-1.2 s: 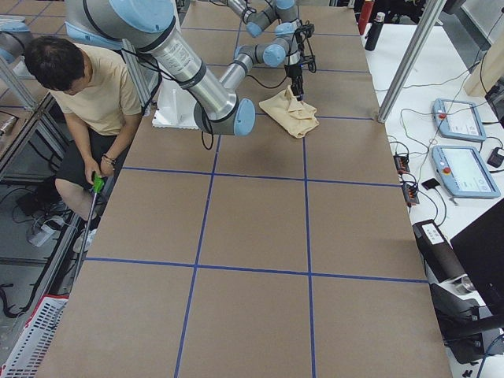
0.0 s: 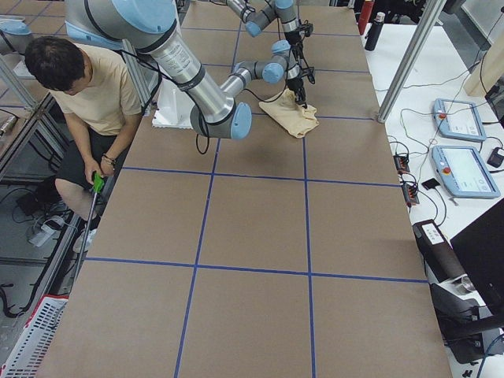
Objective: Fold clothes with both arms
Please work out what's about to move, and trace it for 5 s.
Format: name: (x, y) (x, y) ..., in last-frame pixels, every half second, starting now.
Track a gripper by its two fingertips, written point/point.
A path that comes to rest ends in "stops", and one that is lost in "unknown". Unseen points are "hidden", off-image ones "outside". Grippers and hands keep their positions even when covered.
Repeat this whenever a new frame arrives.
green-handled reacher tool: (87, 230) (87, 230) (87, 230) (87, 230) (87, 230) (80, 234) (72, 238) (65, 242) (58, 246) (56, 248) (55, 249)
robot's left gripper: (302, 60)/(298, 68) (299, 58)/(295, 65) (296, 55)/(292, 62) (295, 33)/(288, 41) outside/(292, 6) outside outside outside stops
robot's right gripper: (306, 108)/(306, 109) (332, 91)/(332, 91) (326, 93)/(325, 99) (315, 119)/(318, 133) (297, 185)/(305, 205) (267, 234)/(268, 261) (263, 240)/(262, 267) (266, 234)/(266, 260) stops

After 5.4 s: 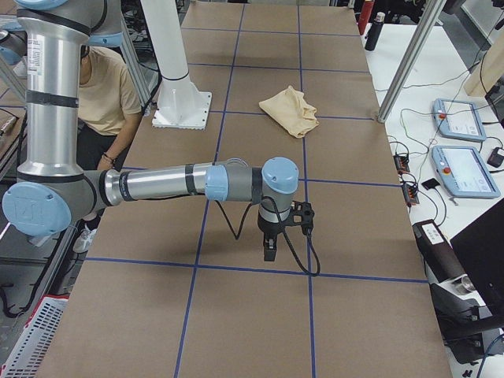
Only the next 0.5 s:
green-handled reacher tool: (54, 250) (41, 264)

